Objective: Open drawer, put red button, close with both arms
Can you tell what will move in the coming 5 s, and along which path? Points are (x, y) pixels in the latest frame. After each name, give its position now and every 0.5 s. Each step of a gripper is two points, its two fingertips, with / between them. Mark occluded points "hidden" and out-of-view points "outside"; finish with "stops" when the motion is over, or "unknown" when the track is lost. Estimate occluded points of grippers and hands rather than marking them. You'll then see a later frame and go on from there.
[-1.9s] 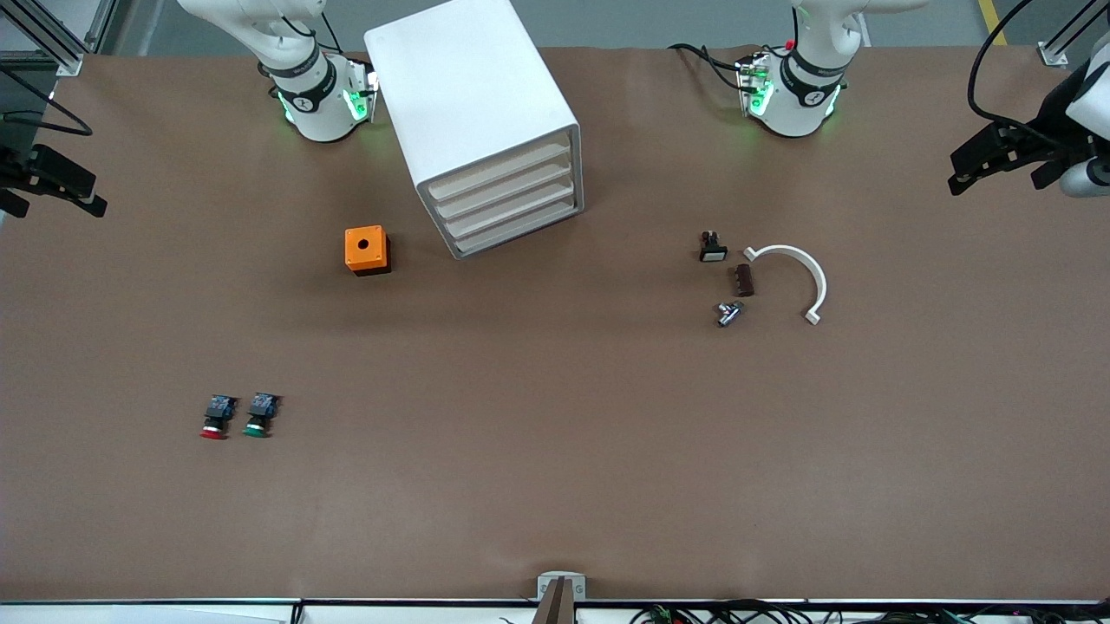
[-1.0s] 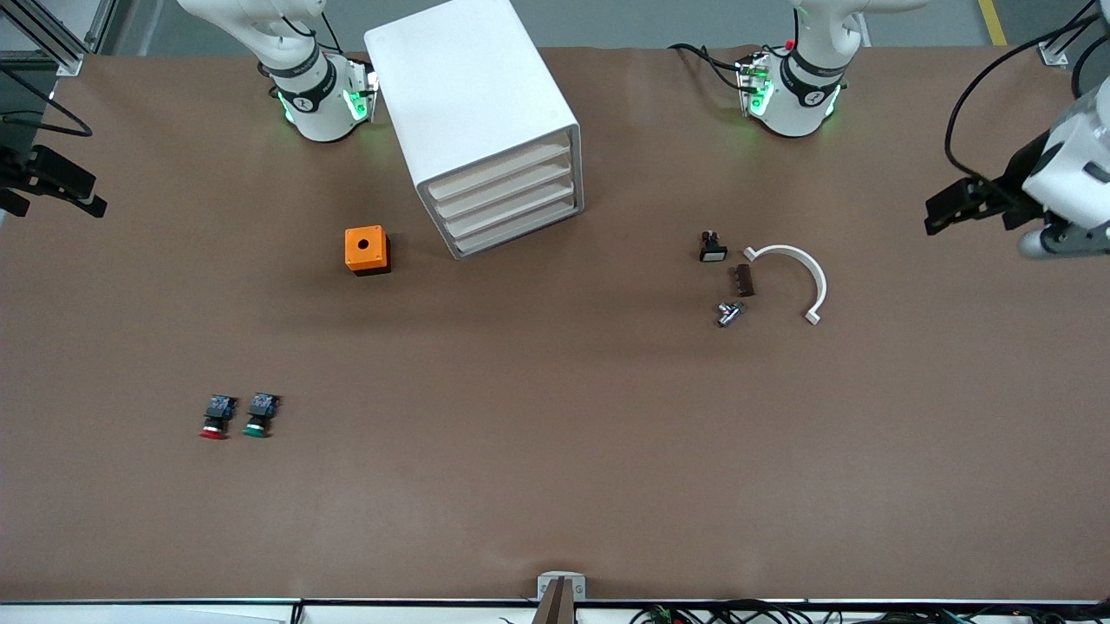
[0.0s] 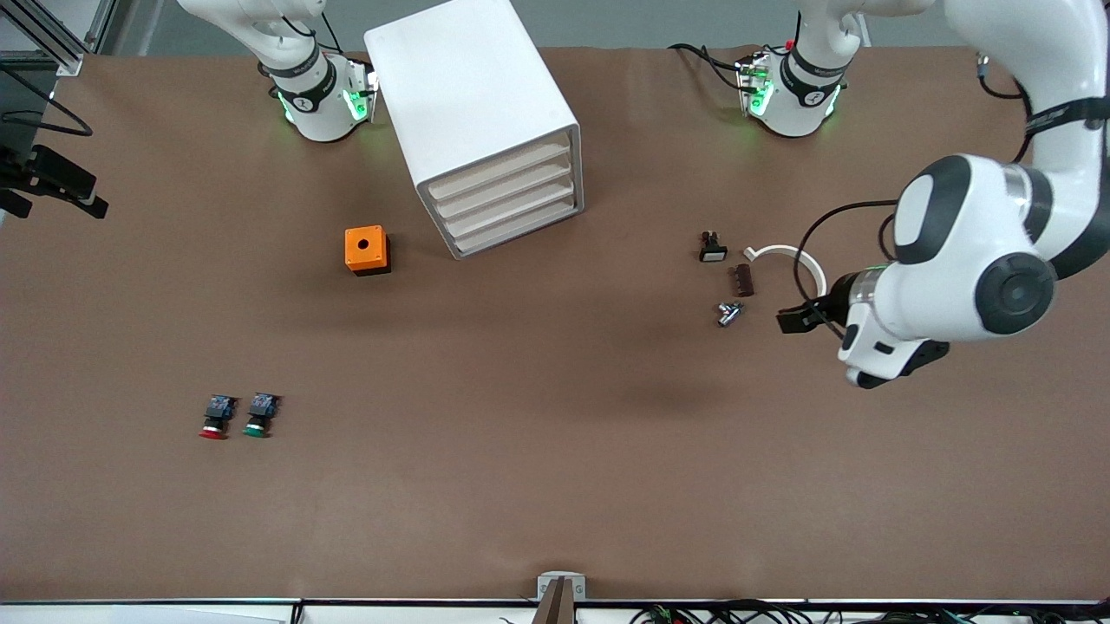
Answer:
white drawer: (487, 151) (487, 151) (487, 151) (487, 151) (487, 151) (487, 151) (487, 151) (489, 154) (511, 197) (526, 227) (525, 229)
robot's left gripper: (784, 316)/(836, 293) (706, 314)/(738, 272) (636, 283)/(646, 237) (586, 254)/(587, 221) (547, 227)/(541, 204) (532, 205)/(526, 186) (525, 194)/(521, 184) (523, 193)/(521, 188) (557, 255)/(555, 250) (574, 282)/(572, 271) (596, 318)/(589, 278)
robot's right gripper: (32, 212)/(103, 212) (30, 214)/(101, 215) (29, 216)/(101, 217) (24, 215)/(96, 216) (63, 252)/(129, 254) (89, 316)/(149, 320) (122, 373)/(175, 380) (148, 400)/(196, 408) (172, 402)/(215, 412) (189, 400)/(231, 411) (198, 398)/(239, 409)

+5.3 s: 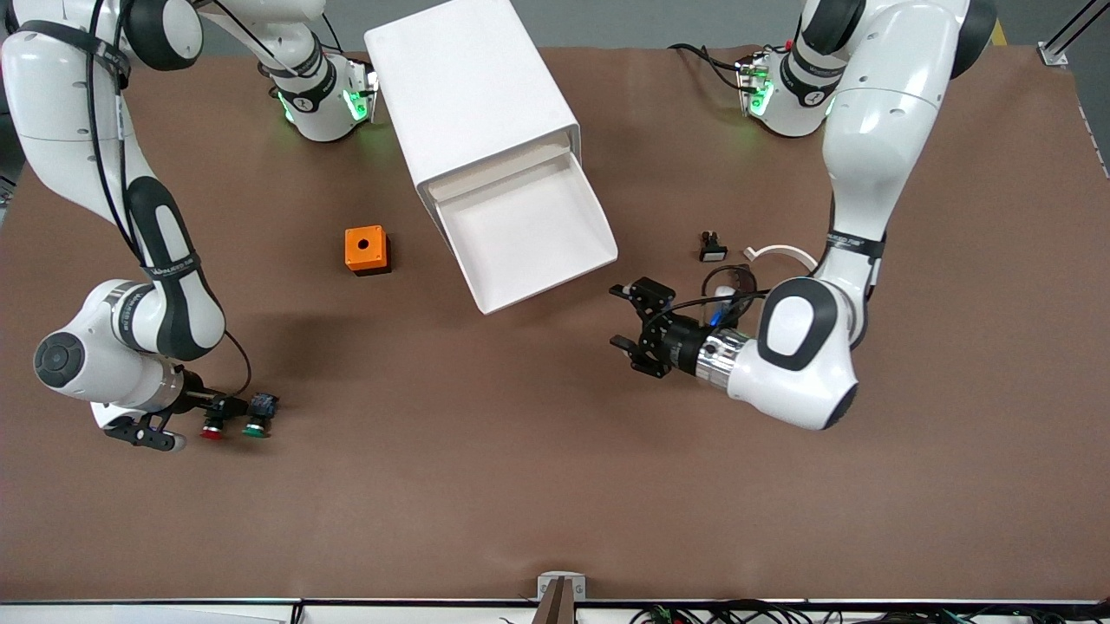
red push button: (219, 416) (219, 416) (195, 408) (255, 341) (357, 276) (461, 231) (510, 211) (527, 217) (539, 231) (546, 246) (546, 246)
robot's left gripper: (611, 337)/(611, 290) (694, 364)/(702, 311) (793, 380)/(815, 332) (862, 387)/(899, 351) (875, 388)/(921, 365) (822, 380)/(871, 363) (758, 369)/(807, 355) (711, 354)/(759, 336) (659, 337)/(704, 313) (624, 345)/(667, 320) (591, 329)/(634, 306)
robot's right gripper: (202, 398)/(241, 409) (216, 402)/(234, 407) (199, 389)/(218, 395) (240, 308)/(260, 322) (376, 246)/(394, 263) (477, 207)/(492, 225) (528, 190)/(540, 207) (551, 201)/(562, 218) (552, 215)/(563, 232) (559, 226)/(572, 246) (539, 214)/(572, 250)

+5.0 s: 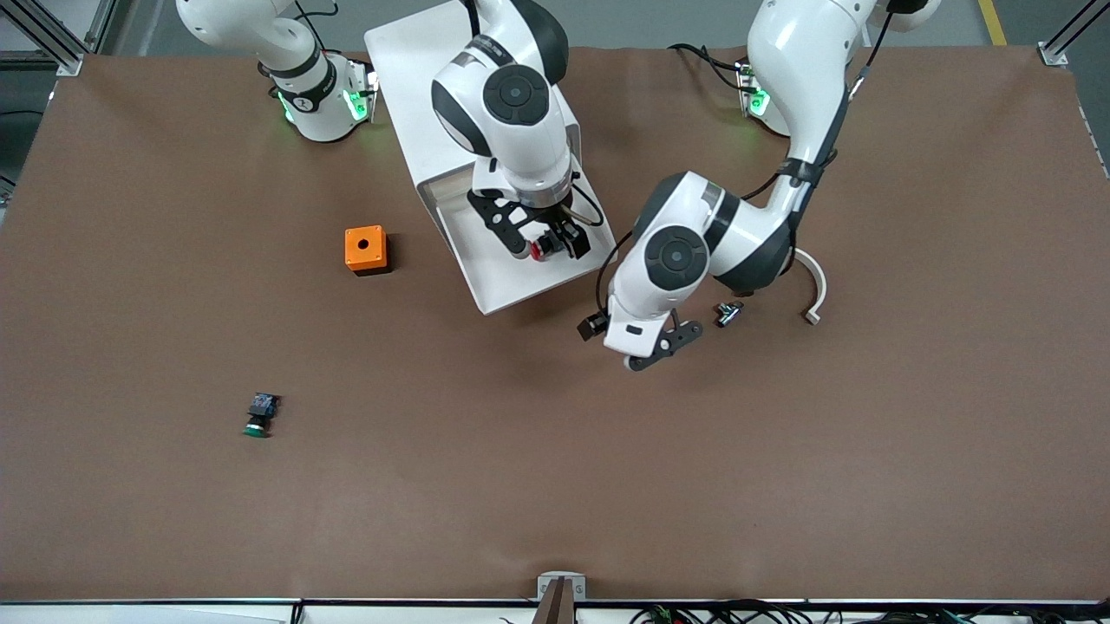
red push button: (546, 246) (543, 242) (530, 218) (515, 185) hidden hidden hidden hidden hidden hidden hidden
white drawer: (525, 229) (523, 225) (512, 203) (495, 167) (488, 152) stops
robot's left gripper: (594, 331)/(636, 307) (556, 301)/(598, 277) (530, 275)/(572, 252) (502, 240)/(542, 217) (490, 219)/(528, 195) (515, 268)/(552, 238) (633, 334)/(675, 298) (788, 326)/(843, 296) (907, 244)/(976, 231) (938, 179)/(1013, 173) (935, 149)/(1010, 145)
robot's right gripper: (542, 215)/(574, 251) (448, 226)/(497, 252) (288, 269)/(346, 282) (126, 291)/(187, 295) (81, 280)/(147, 285) (80, 279)/(146, 284) (76, 279)/(137, 285) (22, 259)/(86, 268) (27, 219)/(97, 224) (37, 195)/(107, 200) (37, 197)/(107, 201)

